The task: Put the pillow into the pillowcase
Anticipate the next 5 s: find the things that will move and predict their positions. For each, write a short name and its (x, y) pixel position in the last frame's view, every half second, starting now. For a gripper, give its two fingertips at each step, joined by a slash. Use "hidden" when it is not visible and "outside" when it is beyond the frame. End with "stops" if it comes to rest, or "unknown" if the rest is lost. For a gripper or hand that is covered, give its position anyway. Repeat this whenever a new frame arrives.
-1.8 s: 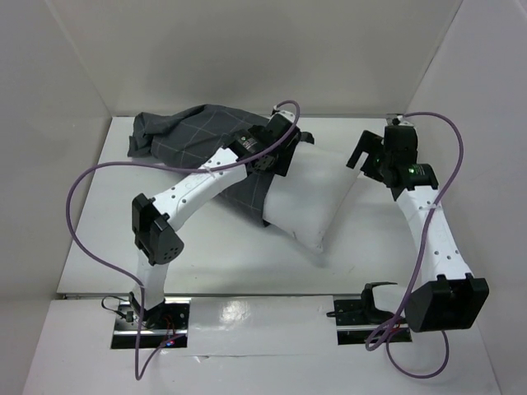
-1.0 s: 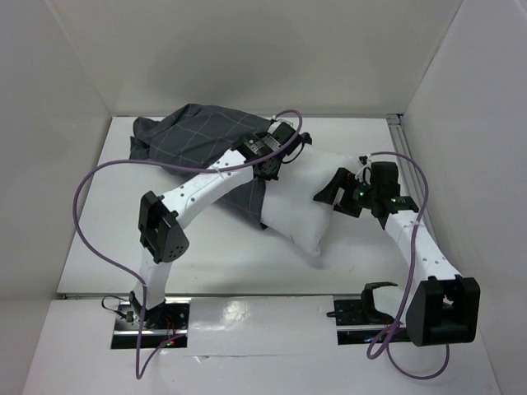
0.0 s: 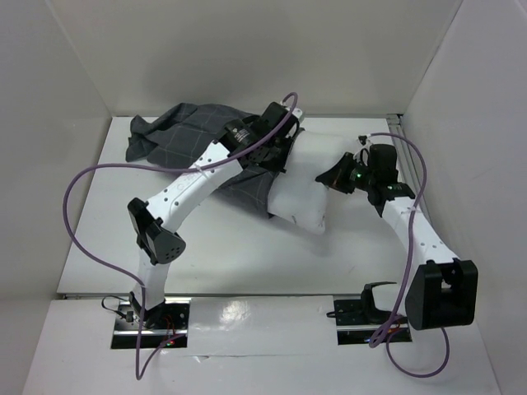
white pillow: (259, 166) (263, 166) (251, 221) (246, 223) (244, 223) (243, 221) (242, 221) (241, 221) (240, 221) (244, 217) (254, 184)
dark grey checked pillowcase: (218, 151) (225, 172) (204, 235) (205, 233) (206, 232) (206, 231) (206, 231) (209, 227) (210, 225) (216, 222) (235, 179)
robot's left gripper: (282, 167)/(282, 167) (323, 167)/(323, 167) (317, 193)/(317, 193) (280, 154)/(296, 157) (272, 174)/(283, 175) (276, 167)/(276, 167) (275, 165)/(275, 165) (260, 134)/(260, 134) (266, 157)/(287, 159) (296, 160)/(296, 160) (338, 160)/(338, 160)
robot's right gripper: (317, 178)/(318, 179) (315, 157)/(315, 158) (306, 192)/(307, 193) (308, 211)/(322, 217) (312, 194)/(334, 202) (306, 192)/(306, 192) (313, 198)/(314, 199) (318, 205)/(319, 205) (318, 205)/(319, 206) (320, 202)/(321, 202) (304, 209)/(305, 209)

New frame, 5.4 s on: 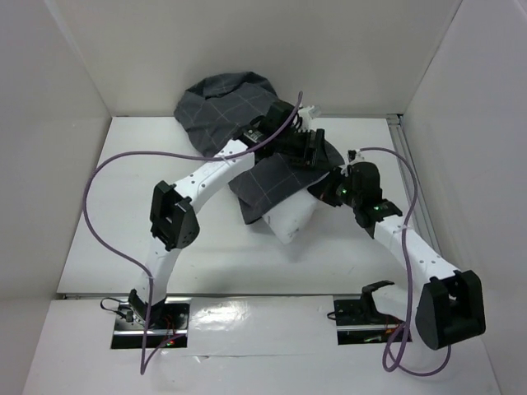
white pillow: (263, 155) (276, 158) (276, 158) (276, 158) (276, 158) (276, 158) (266, 150) (245, 144) (250, 166) (262, 179) (263, 177)
dark grey checked pillowcase: (251, 140) (255, 146) (255, 146) (255, 146) (255, 146) (255, 146) (248, 141) (227, 139) (225, 160) (239, 171) (243, 168)
robot's left gripper: (316, 167)/(332, 169) (241, 221)/(262, 228) (242, 225)/(264, 231) (250, 220)/(272, 224) (259, 217)/(279, 225) (262, 213)/(262, 213) (264, 209)/(264, 209) (304, 173)/(304, 173) (308, 149)/(308, 149) (297, 143)/(313, 145) (277, 117)/(292, 121)
robot's right gripper: (309, 189)/(310, 189) (334, 175)/(354, 188) (332, 188)/(353, 199) (327, 210)/(347, 221) (326, 210)/(346, 221) (318, 219)/(337, 229) (292, 217)/(292, 217) (295, 174)/(295, 174) (319, 183)/(319, 183) (316, 198)/(316, 198) (353, 162)/(366, 181)

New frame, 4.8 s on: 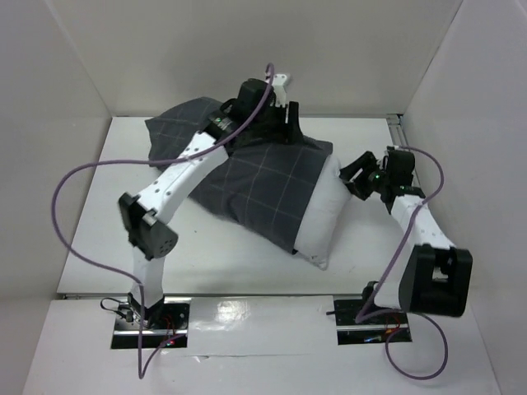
white pillow: (263, 179) (263, 175) (263, 175) (256, 173) (264, 157) (258, 156) (244, 170) (241, 172) (241, 172) (241, 172) (238, 165)
dark grey checked pillowcase: (244, 171) (243, 166) (243, 165) (241, 165) (259, 158) (251, 152) (234, 167) (228, 170) (228, 170) (228, 170) (228, 162)
robot's left gripper: (285, 133)/(302, 136) (292, 155)/(314, 163) (295, 183)/(310, 191) (303, 185)/(303, 185) (330, 146)/(330, 146) (340, 181)/(340, 181) (305, 187)/(308, 188) (260, 247)/(281, 256) (279, 240)/(302, 251) (290, 236)/(290, 236) (298, 219)/(298, 219)
robot's right gripper: (334, 173)/(344, 186) (360, 156)/(376, 174) (346, 186)/(363, 203) (306, 206)/(318, 214) (318, 159)/(319, 160) (292, 195)/(293, 196) (315, 174)/(333, 184) (327, 207)/(347, 218) (327, 211)/(348, 221) (325, 211)/(341, 219) (302, 203)/(302, 203)

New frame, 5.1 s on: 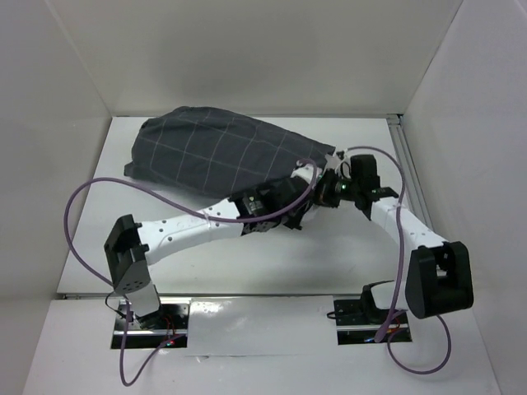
white pillow: (238, 164) hidden (248, 188) (238, 181) (235, 178) (235, 177) (235, 176) (233, 173) (243, 168) hidden hidden
dark grey checked pillowcase: (228, 161) (214, 160) (237, 180) (232, 176) (228, 173) (228, 172) (229, 171) (228, 169) (238, 167) (217, 185) (206, 213)
robot's left gripper: (302, 216)/(302, 216) (339, 184)/(339, 184) (343, 168)/(343, 168) (312, 156)/(330, 163) (286, 206)/(311, 220) (266, 216)/(284, 225) (274, 218)/(274, 218) (278, 216)/(278, 216) (323, 166)/(323, 166) (335, 184)/(335, 184) (306, 150)/(322, 153)
robot's right gripper: (302, 198)/(302, 198) (290, 175)/(290, 175) (311, 202)/(311, 202) (317, 179)/(333, 191) (333, 185)/(350, 197) (326, 206)/(343, 217) (308, 212)/(325, 219) (282, 218)/(294, 222) (291, 162)/(291, 162) (278, 205)/(278, 205) (304, 192)/(323, 202)

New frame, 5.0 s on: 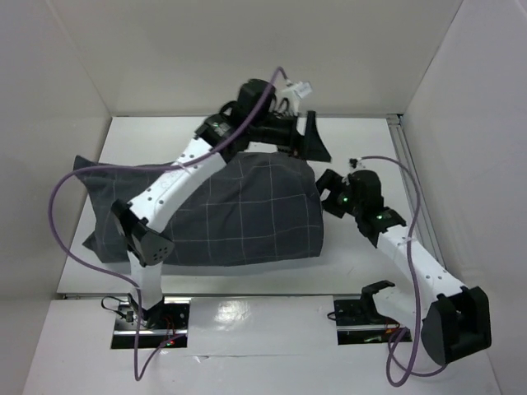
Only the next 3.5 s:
dark grey checked pillowcase: (206, 212) (217, 211) (233, 206) (250, 201) (274, 198) (274, 197) (256, 173) (257, 173)
robot's left gripper: (314, 155)/(330, 158) (180, 159)/(202, 154) (173, 203)/(175, 202) (230, 176)/(230, 176) (201, 162)/(217, 159) (189, 203)/(200, 200) (183, 172)/(190, 169) (167, 147)/(192, 141)
robot's right gripper: (301, 193)/(318, 203) (323, 170)/(345, 179) (286, 188)/(286, 188) (333, 175)/(333, 175) (361, 137)/(386, 152) (322, 179)/(344, 185) (291, 152)/(315, 159) (331, 140)/(361, 149)

